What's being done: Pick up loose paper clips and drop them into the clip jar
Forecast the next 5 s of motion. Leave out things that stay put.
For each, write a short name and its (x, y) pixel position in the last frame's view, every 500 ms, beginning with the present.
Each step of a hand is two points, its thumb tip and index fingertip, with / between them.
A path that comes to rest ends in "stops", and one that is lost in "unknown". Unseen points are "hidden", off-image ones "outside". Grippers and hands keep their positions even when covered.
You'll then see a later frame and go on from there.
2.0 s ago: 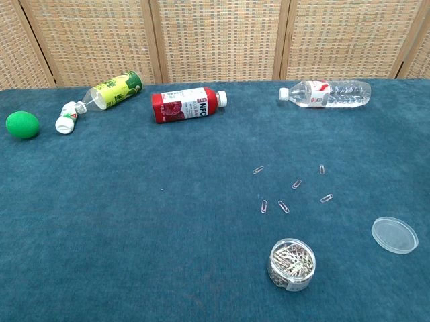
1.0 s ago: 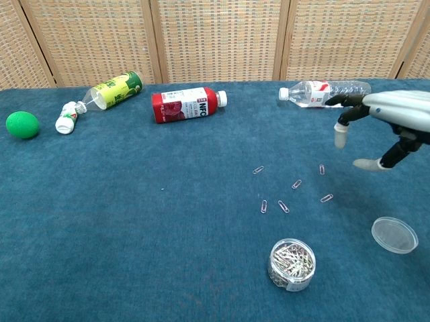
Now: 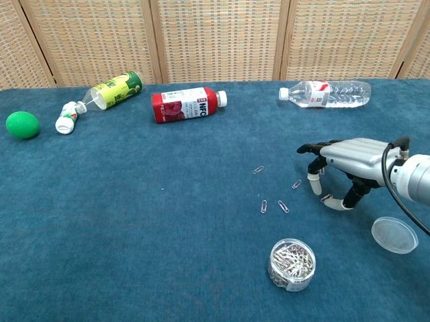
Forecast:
pink paper clip: (327, 198) (327, 199) (332, 198) (321, 185) (303, 227) (295, 249) (292, 258) stops
silver and black robot hand: (325, 202)/(318, 194) (327, 204)/(321, 198) (327, 202)/(329, 197) (314, 189)/(317, 185) (297, 233)/(298, 228) (289, 255)/(291, 251) (297, 269)/(280, 252) (302, 215)/(286, 193) (322, 174)/(311, 155) (311, 175)/(303, 163) (299, 183)/(294, 174)

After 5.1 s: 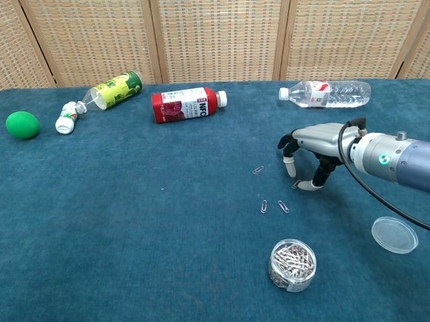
pink paper clip: (296, 184) (296, 184) (296, 184) (301, 184) (301, 182) (300, 202) (295, 246) (295, 254) (293, 259) stops
silver and black robot hand: (298, 185)/(293, 176) (299, 188)/(292, 180) (297, 189)/(292, 182) (297, 188)/(299, 183) (296, 186)/(299, 182) (294, 207)/(297, 202) (290, 252)/(292, 246) (289, 259)/(292, 254) (296, 252)/(292, 241) (320, 161)/(310, 174) (333, 135)/(319, 159)

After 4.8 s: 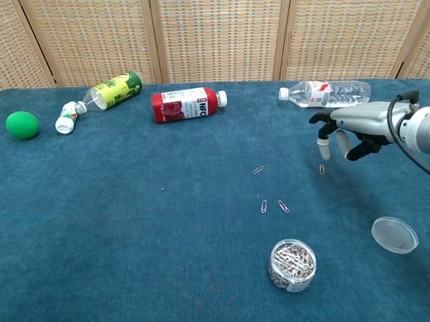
silver and black robot hand: (339, 132)/(327, 159) (323, 140)/(305, 158) (325, 147)/(306, 161) (345, 153)/(323, 167) (356, 160)/(341, 178) (342, 160)/(332, 146) (326, 162)/(322, 154) (322, 169)/(320, 162) (322, 171)/(321, 165) (320, 173)/(319, 169) (319, 173)/(318, 169)

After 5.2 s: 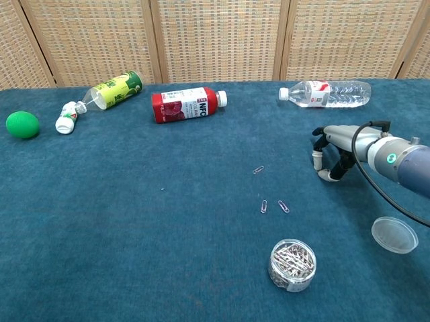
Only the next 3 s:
pink paper clip: (322, 170) (322, 166) (319, 160) (304, 169) (296, 205) (296, 241) (289, 254)
silver and black robot hand: (318, 172)/(318, 169) (320, 168)/(318, 165) (315, 162)/(314, 159) (301, 172)/(298, 169) (294, 209)/(290, 207) (294, 246)/(290, 244) (286, 257)/(283, 255)

